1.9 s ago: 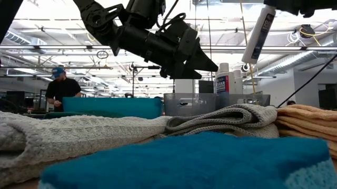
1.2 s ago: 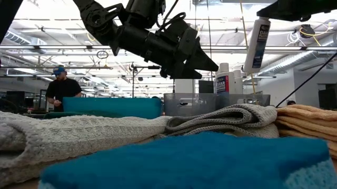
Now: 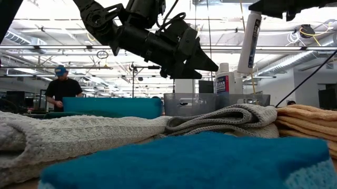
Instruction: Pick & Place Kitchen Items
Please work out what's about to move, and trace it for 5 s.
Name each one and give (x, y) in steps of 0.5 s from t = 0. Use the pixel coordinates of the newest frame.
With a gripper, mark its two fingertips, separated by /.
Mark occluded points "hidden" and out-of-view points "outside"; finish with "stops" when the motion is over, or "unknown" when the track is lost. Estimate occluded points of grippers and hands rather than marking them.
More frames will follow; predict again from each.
white plastic cleaner bottle: (250, 40) (248, 57) (248, 72) (246, 80) (244, 87) (243, 90) (243, 92) stops
robot's right gripper: (253, 8)/(255, 10) (246, 29)/(248, 31) (246, 41)/(247, 42) (244, 47)/(245, 48) (242, 55)/(244, 56) (241, 60)/(243, 61) (241, 62)/(243, 63) stops

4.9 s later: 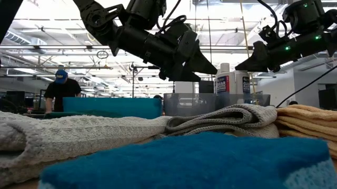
robot's right gripper: (242, 63)/(244, 64) (242, 63)/(244, 65) (241, 63)/(245, 65) (241, 59)/(246, 62) (242, 55)/(246, 58) (243, 52)/(247, 55) (245, 47)/(249, 51) (247, 43)/(250, 47) (247, 36)/(248, 42) (252, 22)/(247, 31) (264, 10)/(254, 22)

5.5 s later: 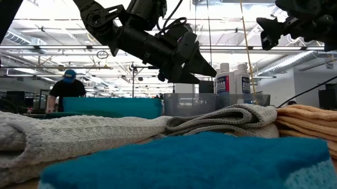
blue sponge: hidden hidden hidden hidden hidden hidden hidden (285, 109) (276, 82) (274, 64) (268, 61)
robot's right gripper: (273, 4)/(259, 17) (266, 18)/(254, 32) (262, 47)/(252, 52) (278, 87)/(267, 87) (283, 106)/(274, 104) (290, 119)/(281, 117) (286, 119)/(284, 118) (286, 105)/(286, 105) (278, 71)/(278, 71) (278, 60)/(278, 60) (271, 55)/(271, 55)

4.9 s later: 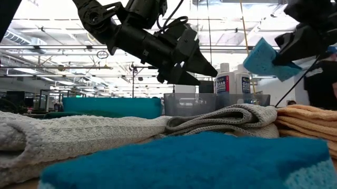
blue sponge: (270, 61) (257, 60) (248, 59) (240, 59) (233, 59) (233, 60) (232, 60) (233, 61) (235, 63) (227, 65) (204, 62)
robot's left gripper: (201, 83)/(217, 73) (203, 81)/(218, 72) (215, 63)/(225, 61) (216, 59)/(227, 56) (217, 58)/(227, 56) (218, 58)/(224, 56) (221, 57)/(223, 56) (222, 56)/(223, 56) (221, 57)/(222, 57) (218, 62)/(219, 62) (194, 48)/(195, 48)
robot's right gripper: (273, 56)/(273, 56) (263, 56)/(262, 57) (253, 61)/(252, 62) (239, 55)/(239, 55) (237, 57)/(236, 57) (237, 57)/(236, 58) (237, 58)/(236, 58) (240, 54)/(234, 58) (255, 19)/(242, 32) outside outside/(250, 1)

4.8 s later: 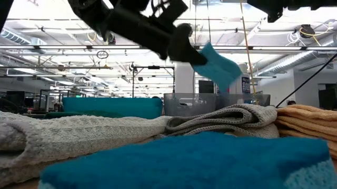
blue sponge: (215, 66) (188, 55) (184, 83) (183, 98) (185, 100) (185, 103) hidden hidden hidden hidden hidden
robot's left gripper: (206, 61)/(206, 61) (182, 50)/(182, 50) (174, 90)/(175, 90) (179, 93)/(181, 94) (177, 92)/(182, 95) (179, 78)/(187, 80) (176, 41)/(181, 37) (121, 57)/(117, 46) outside/(9, 112) outside outside

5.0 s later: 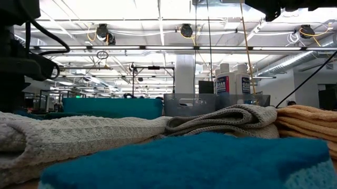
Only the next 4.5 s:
blue sponge: (19, 121) (50, 91) (82, 62) (113, 41) (144, 30) (175, 20) stops
robot's left gripper: outside (3, 116)/(4, 115) (59, 70)/(60, 70) (128, 28)/(129, 27) (164, 19)/(165, 18) (174, 22)/(175, 21) (176, 19)/(177, 18) stops
robot's right gripper: outside/(248, 1) outside/(248, 2) outside/(247, 3) outside/(245, 7) (241, 0)/(236, 10) (219, 21)/(216, 29) (203, 28)/(202, 37) (191, 28)/(192, 37) (191, 30)/(192, 37) (192, 31)/(192, 32)

